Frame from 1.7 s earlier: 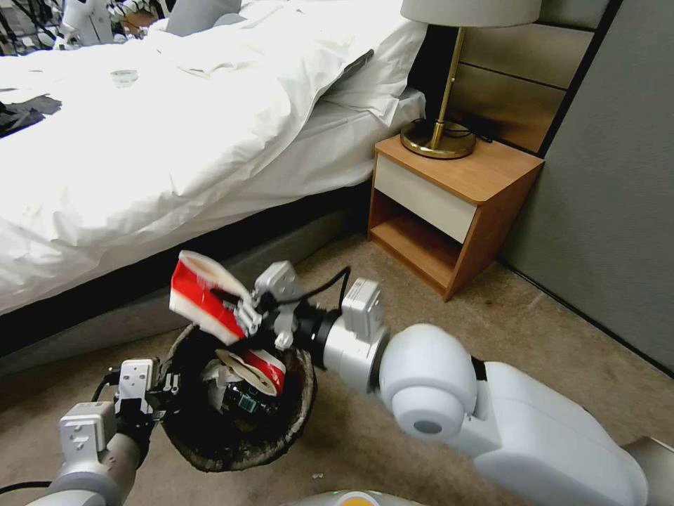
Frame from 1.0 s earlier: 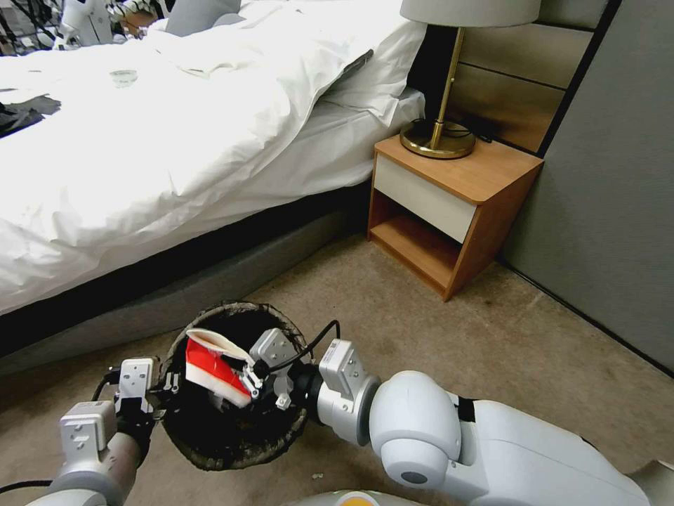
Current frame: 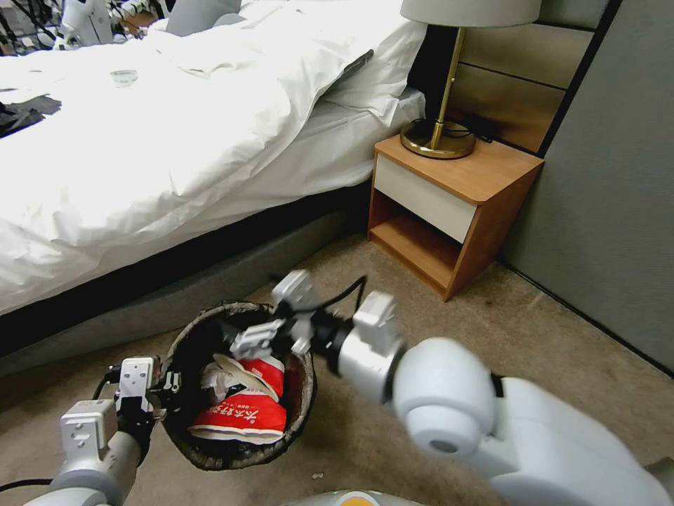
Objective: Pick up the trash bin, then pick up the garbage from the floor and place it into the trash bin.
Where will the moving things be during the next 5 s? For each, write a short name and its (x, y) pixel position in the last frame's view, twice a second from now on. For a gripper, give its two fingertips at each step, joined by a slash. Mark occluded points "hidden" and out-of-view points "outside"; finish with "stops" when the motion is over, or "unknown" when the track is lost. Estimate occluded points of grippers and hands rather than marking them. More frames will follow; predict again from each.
trash bin with black liner: (240, 386) (241, 384) (242, 383) (242, 382) (246, 374) (247, 370) (249, 367) (250, 369) (248, 371) (243, 372) (238, 376)
crushed red paper cup: (239, 417) (240, 416) (241, 415) (242, 414) (245, 407) (246, 404) (249, 402) (250, 404) (247, 407) (242, 407) (237, 410)
gold and silver foil wrapper: hidden hidden hidden hidden hidden (317, 395) (345, 395) (386, 399) (420, 406) (434, 411) (434, 411)
robot's left gripper: (177, 355)/(177, 355) (180, 351)/(181, 351) (181, 349)/(181, 349) (181, 350)/(181, 350) (184, 341)/(185, 341) (186, 337)/(187, 337) (188, 332)/(189, 332) (191, 335)/(192, 335) (190, 336)/(190, 336) (179, 340)/(180, 340) (177, 343)/(178, 343)
robot's right gripper: (270, 269)/(218, 314) (360, 209)/(306, 237) (487, 245)/(432, 255) (511, 295)/(453, 301) (522, 314)/(462, 320) (518, 329)/(459, 332) (509, 337)/(451, 340) (497, 344)/(441, 348) (498, 348)/(444, 354) (456, 342)/(416, 361) (444, 375)/(410, 393)

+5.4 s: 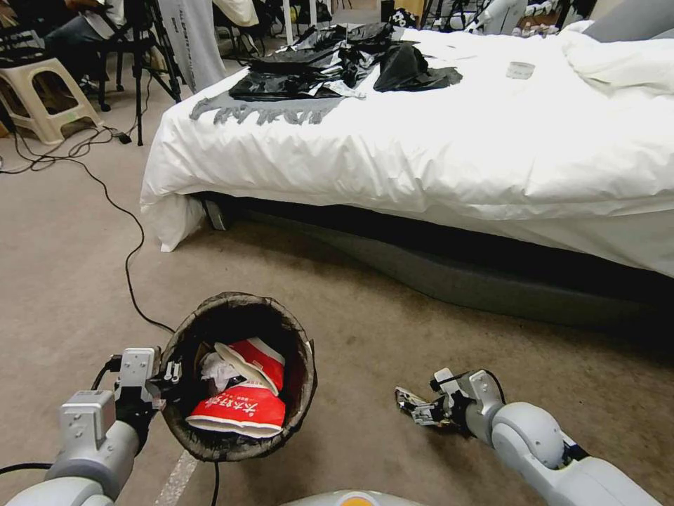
trash bin with black liner: (239, 376) (240, 377) (240, 379) (239, 381) (240, 381) (241, 382) (243, 384) (242, 386) (245, 391) stops
crushed red paper cup: (238, 411) (239, 411) (238, 413) (237, 415) (238, 415) (239, 417) (242, 419) (241, 422) (244, 426) stops
gold and silver foil wrapper: (434, 411) (434, 411) (437, 413) (440, 414) (441, 410) (447, 363) (444, 269) (359, 246) (287, 265) (242, 301) (237, 324)
robot's left gripper: (178, 345)/(178, 345) (179, 345)/(179, 345) (178, 347)/(178, 347) (178, 348)/(178, 348) (178, 347)/(179, 347) (179, 350)/(179, 350) (182, 352)/(182, 352) (183, 353)/(183, 353) (186, 357)/(186, 357) stops
robot's right gripper: (439, 387)/(406, 404) (446, 389)/(413, 403) (444, 391)/(412, 405) (434, 390)/(415, 399) (426, 394)/(424, 394) (429, 373)/(429, 373) (434, 249)/(433, 249) (352, 237)/(352, 237) (282, 266)/(282, 267) (242, 310)/(242, 310) (241, 336)/(240, 336)

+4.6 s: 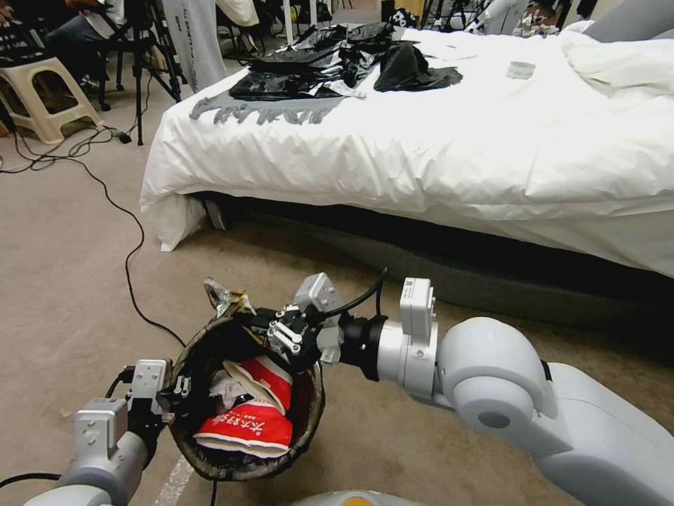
trash bin with black liner: (247, 394) (247, 394) (249, 392) (250, 390) (250, 390) (250, 387) (251, 381) (250, 370) stops
crushed red paper cup: (245, 429) (246, 430) (248, 428) (249, 426) (249, 425) (250, 422) (251, 415) (251, 404) (253, 399) stops
gold and silver foil wrapper: (234, 309) (237, 328) (246, 338) (247, 360) (248, 371) (250, 369) (251, 364) (250, 354) stops
robot's left gripper: (188, 360)/(189, 360) (190, 360)/(190, 360) (191, 358)/(191, 358) (192, 355)/(192, 355) (191, 356)/(191, 356) (191, 354)/(192, 354) (190, 352)/(190, 352) (187, 342)/(188, 342) stops
robot's right gripper: (239, 316)/(239, 316) (241, 339)/(241, 339) (249, 343)/(245, 347) (263, 325)/(237, 358) (300, 275)/(255, 322) (437, 227)/(386, 241) (522, 265)/(459, 271) (527, 272)/(464, 272) (515, 290)/(455, 289) (517, 295)/(458, 293) (516, 299)/(458, 296)

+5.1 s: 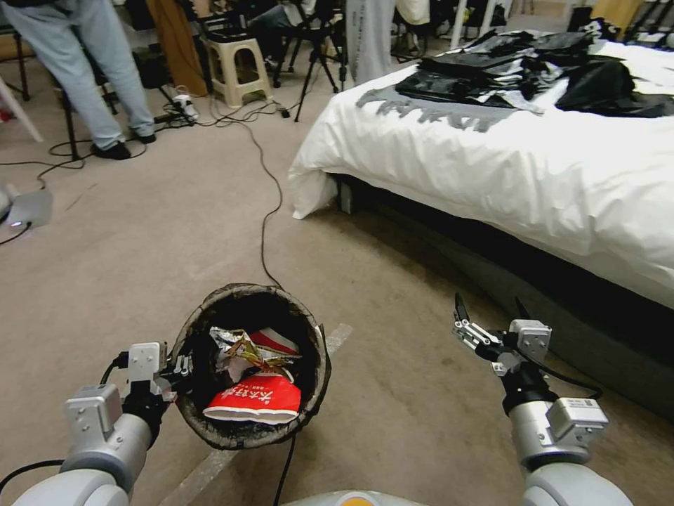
trash bin with black liner: (251, 367) (251, 367) (251, 367) (251, 366) (250, 365) (249, 364) (255, 364) (263, 353) (267, 344) (267, 349) (269, 365)
crushed red paper cup: (254, 398) (253, 400) (253, 400) (253, 399) (252, 398) (251, 398) (257, 398) (264, 388) (267, 379) (267, 382) (267, 397)
gold and silver foil wrapper: (252, 351) (252, 351) (252, 351) (251, 351) (250, 350) (250, 349) (256, 351) (263, 341) (264, 338) (260, 353) (262, 369)
robot's left gripper: (189, 340)/(189, 339) (189, 340)/(189, 340) (188, 340)/(188, 340) (188, 340)/(188, 340) (188, 339)/(189, 339) (188, 338)/(188, 338) (193, 336)/(193, 336) (200, 335)/(200, 335) (209, 313)/(209, 313) (216, 320)/(216, 320) (217, 337)/(217, 337)
robot's right gripper: (517, 299)/(458, 296) (515, 298)/(457, 295) (514, 299)/(456, 296) (513, 300)/(455, 297) (513, 300)/(456, 297) (512, 301)/(455, 298) (509, 302)/(452, 299) (490, 300)/(435, 299) (487, 306)/(433, 304) (492, 314)/(437, 311) (491, 313)/(437, 309)

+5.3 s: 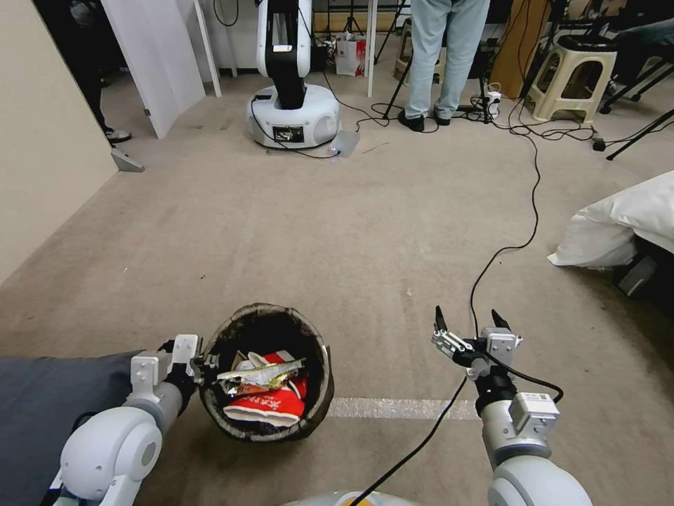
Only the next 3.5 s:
robot's left gripper: (218, 345)/(218, 345) (225, 357)/(225, 357) (215, 349)/(238, 350) (196, 340)/(241, 343) (174, 325)/(224, 326) (150, 329)/(209, 325) stops
robot's right gripper: (492, 312)/(438, 308) (492, 313)/(438, 309) (489, 314)/(436, 310) (484, 314)/(431, 311) (496, 311)/(441, 307) (531, 311)/(469, 307) (540, 317)/(475, 311) (539, 316)/(475, 310)

